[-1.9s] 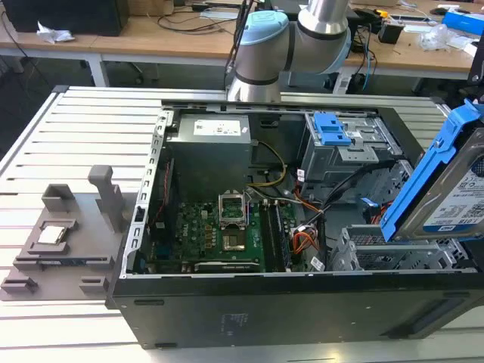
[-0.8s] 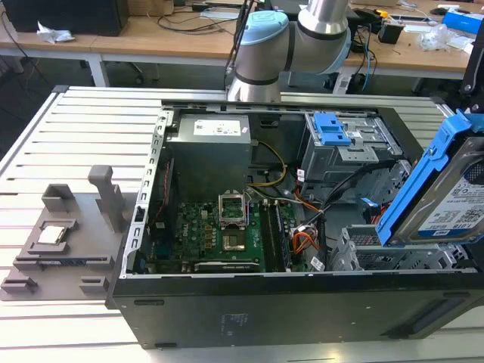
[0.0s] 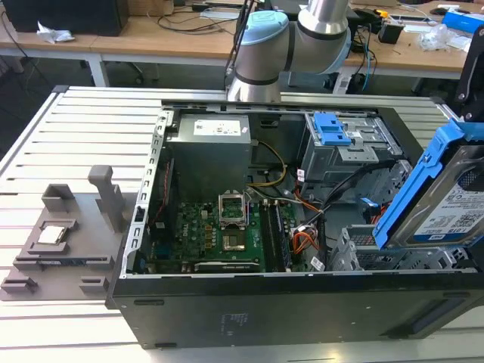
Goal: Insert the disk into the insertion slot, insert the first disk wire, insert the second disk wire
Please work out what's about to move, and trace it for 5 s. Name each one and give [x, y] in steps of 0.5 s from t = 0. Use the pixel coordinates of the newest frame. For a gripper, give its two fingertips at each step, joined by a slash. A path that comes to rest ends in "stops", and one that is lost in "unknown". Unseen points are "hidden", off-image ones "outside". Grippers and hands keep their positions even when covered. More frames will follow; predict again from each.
hard disk in blue caddy: [451, 190] [446, 189] [442, 188] [437, 187] [432, 187] [427, 188] [422, 190] [419, 193] [416, 197] [414, 202] [411, 206]
gripper: [457, 158]/[474, 179] [452, 160]/[468, 181] [441, 151]/[455, 170] [435, 154]/[450, 173] [431, 158]/[445, 178] [428, 163]/[442, 182] [423, 162]/[435, 181] [418, 163]/[430, 181] [415, 166]/[427, 184] [411, 172]/[422, 190] [407, 178]/[418, 196]

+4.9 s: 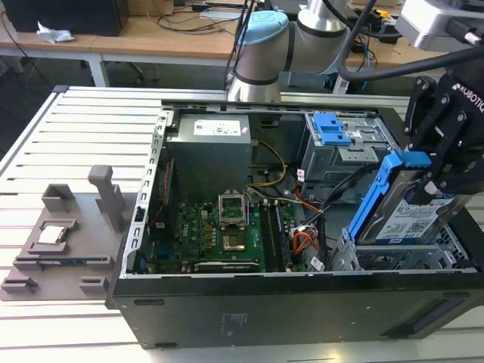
hard disk in blue caddy: [411, 205] [409, 209] [407, 213] [405, 217] [403, 221] [403, 221] [394, 238] [385, 256] stops
gripper: [408, 177]/[419, 195] [405, 182]/[415, 200] [402, 187]/[412, 205] [399, 192]/[408, 210] [397, 195]/[406, 213] [397, 195]/[406, 213] [395, 193]/[407, 216] [398, 200]/[403, 209] [401, 204]/[401, 204] stops

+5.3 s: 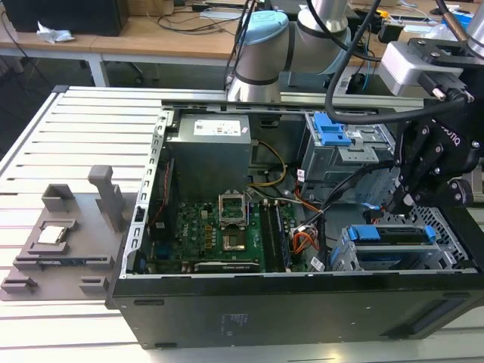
gripper: [400, 204]/[401, 205] [407, 205]/[407, 206] [420, 200]/[420, 200] [424, 194]/[424, 194] [426, 193]/[427, 193] [430, 191]/[430, 191] [430, 191]/[430, 191] [426, 185]/[434, 197] [427, 187]/[435, 199] [424, 185]/[432, 197] [424, 189]/[433, 201]

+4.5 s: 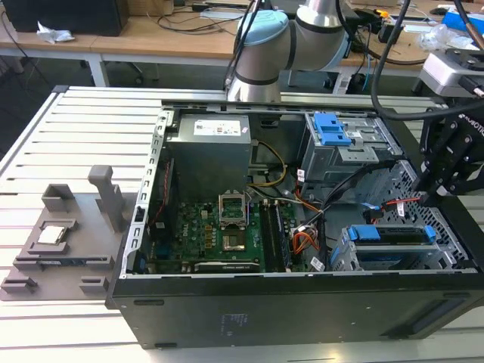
red and black disk power wire: [401, 203] [401, 203] [401, 203] [402, 202] [402, 202] [402, 202] [400, 201] [396, 199] [386, 199] [382, 204] [385, 209]
gripper: [424, 185]/[432, 197] [424, 189]/[433, 201] [425, 190]/[433, 201] [426, 192]/[431, 199] [427, 194]/[430, 198] [427, 194]/[430, 198] [428, 192]/[431, 196] [421, 191]/[424, 195] [403, 192]/[405, 196] [402, 199]/[404, 203] [407, 212]/[409, 216]

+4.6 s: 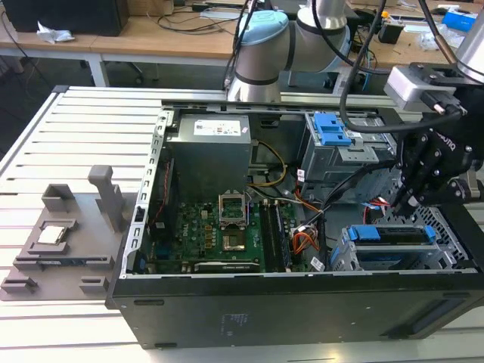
red and black disk power wire: [381, 205] [386, 210] [389, 214] [389, 214] [390, 215] stops
gripper: [402, 201]/[405, 205] [407, 213]/[409, 217] [409, 216]/[411, 220] [409, 217]/[411, 222] [409, 218]/[411, 222] [408, 220]/[410, 224] [407, 221]/[409, 225] [405, 219]/[410, 228] [415, 208]/[418, 212] [423, 199]/[424, 200] [424, 199]/[424, 199]

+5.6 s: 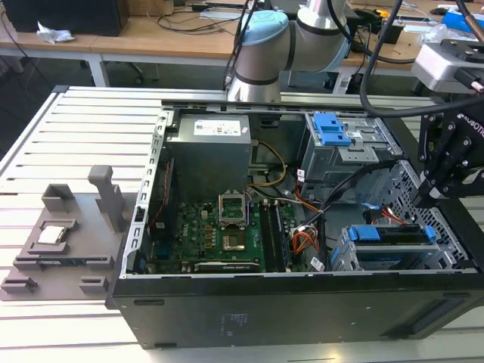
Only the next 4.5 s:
gripper: [424, 199]/[424, 199] [423, 197]/[425, 201] [417, 193]/[425, 205] [403, 193]/[410, 206] [389, 194]/[396, 207] [385, 195]/[392, 207] [382, 197]/[389, 210] [377, 195]/[383, 207] [373, 196]/[380, 207] [372, 199]/[380, 210]

